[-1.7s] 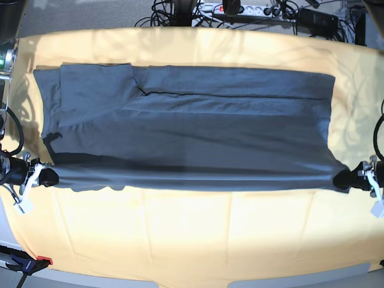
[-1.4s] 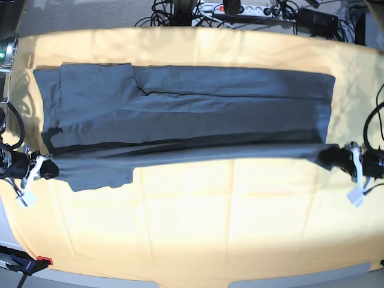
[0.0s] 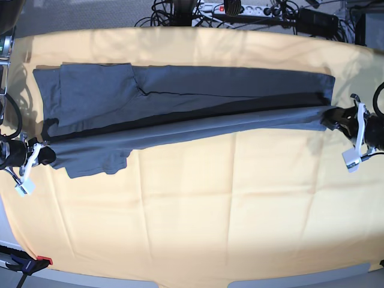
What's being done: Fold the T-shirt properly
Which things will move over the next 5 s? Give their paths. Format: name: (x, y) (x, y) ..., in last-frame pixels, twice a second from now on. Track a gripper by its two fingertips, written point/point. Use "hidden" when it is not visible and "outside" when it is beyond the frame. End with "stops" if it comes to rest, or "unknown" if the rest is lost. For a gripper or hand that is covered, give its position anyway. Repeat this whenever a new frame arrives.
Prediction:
robot's left gripper: (327, 119)/(327, 118) (330, 113)/(323, 97) (327, 103)/(320, 87) (328, 104)/(320, 87) (328, 104)/(320, 87) (327, 104)/(320, 88) (327, 104)/(320, 88) (328, 104)/(320, 88) (335, 125)/(327, 108) (373, 163)/(363, 158) (366, 116)/(359, 119)
robot's right gripper: (56, 162)/(55, 162) (57, 183)/(44, 187) (78, 178)/(60, 181) (88, 164)/(76, 166) (97, 172)/(96, 172) (104, 142)/(104, 143) (89, 109)/(89, 110) (80, 98)/(80, 99) (59, 130)/(50, 141) (82, 111)/(81, 112) (84, 101)/(84, 101)

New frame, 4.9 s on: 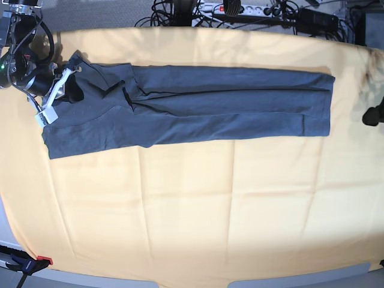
dark blue-grey T-shirt: (179, 106) (179, 106) (185, 107) (201, 109) (217, 110) (216, 111) (203, 110) (200, 110) (198, 110) stops
robot's left gripper: (373, 122)/(366, 125) (341, 108)/(336, 112) (319, 109)/(313, 110) (329, 112)/(328, 112) (376, 133)/(375, 134) (355, 135)/(354, 135) (321, 151)/(319, 150) (279, 143)/(277, 141) (276, 144)/(268, 138) (281, 140)/(281, 140) (282, 116)/(282, 116)
robot's right gripper: (84, 101)/(84, 101) (85, 101)/(84, 101) (85, 101)/(84, 101) (86, 132)/(78, 137) (39, 149)/(31, 153) (46, 142)/(37, 145) (49, 140)/(41, 143) (49, 140)/(41, 143) (49, 140)/(41, 143) (50, 141)/(42, 145) (92, 124)/(77, 127)

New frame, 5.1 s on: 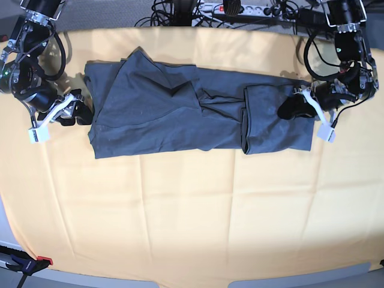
dark blue-grey T-shirt: (196, 110) (196, 110) (194, 110) (157, 113) (140, 119) (158, 121) (181, 120) (185, 114) (187, 113) (189, 113) (195, 113)
robot's left gripper: (283, 116)/(283, 116) (283, 116)/(283, 116) (282, 116)/(282, 115) (307, 129)/(307, 129) (314, 129)/(314, 129) (314, 128)/(313, 128) (313, 128)/(313, 128) (313, 128)/(313, 128) (313, 128)/(313, 128) (313, 128)/(313, 128) (311, 130)/(310, 130)
robot's right gripper: (92, 124)/(77, 126) (112, 108)/(100, 109) (125, 112)/(119, 113) (72, 126)/(71, 126) (60, 149)/(58, 150) (167, 132)/(166, 134) (213, 119)/(208, 124) (248, 111)/(231, 145) (168, 130)/(167, 131) (192, 107)/(191, 108) (238, 171)/(237, 172)

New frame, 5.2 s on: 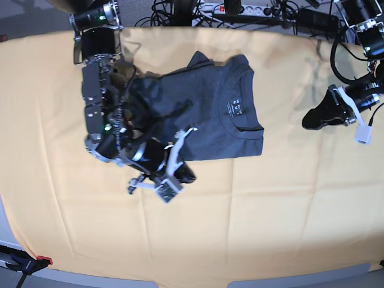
dark blue-grey T-shirt: (197, 113) (197, 113) (197, 113) (198, 114) (198, 116) (199, 119) (199, 119) (199, 132) (199, 129) stops
robot's left gripper: (306, 127)/(306, 127) (226, 70)/(226, 70) (235, 69)/(235, 69) (240, 91)/(240, 91) (249, 157)/(249, 157) (249, 125)/(249, 125) (259, 132)/(258, 132) (223, 165)/(223, 164) (249, 203)/(249, 203) (212, 144)/(212, 144) (238, 146)/(238, 146)
robot's right gripper: (201, 179)/(200, 179) (149, 166)/(149, 167) (157, 169)/(156, 170) (156, 150)/(155, 150) (155, 95)/(155, 96) (135, 118)/(134, 118) (148, 107)/(148, 107) (162, 84)/(161, 85) (162, 105)/(161, 106) (172, 87)/(172, 88) (144, 90)/(143, 90)

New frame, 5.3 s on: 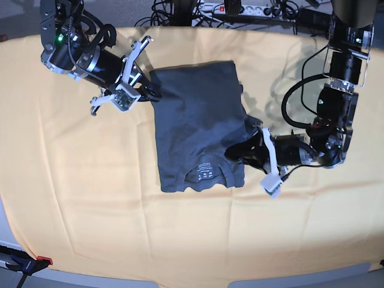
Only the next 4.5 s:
robot's left gripper: (228, 155)/(227, 155) (217, 151)/(217, 151) (244, 160)/(244, 160) (259, 143)/(259, 143) (287, 104)/(287, 104) (314, 48)/(313, 48) outside outside outside outside
robot's right gripper: (163, 98)/(162, 99) (173, 99)/(173, 99) (168, 103)/(167, 103) (129, 107)/(128, 108) (87, 74)/(86, 74) (47, 37)/(46, 37) outside outside outside outside

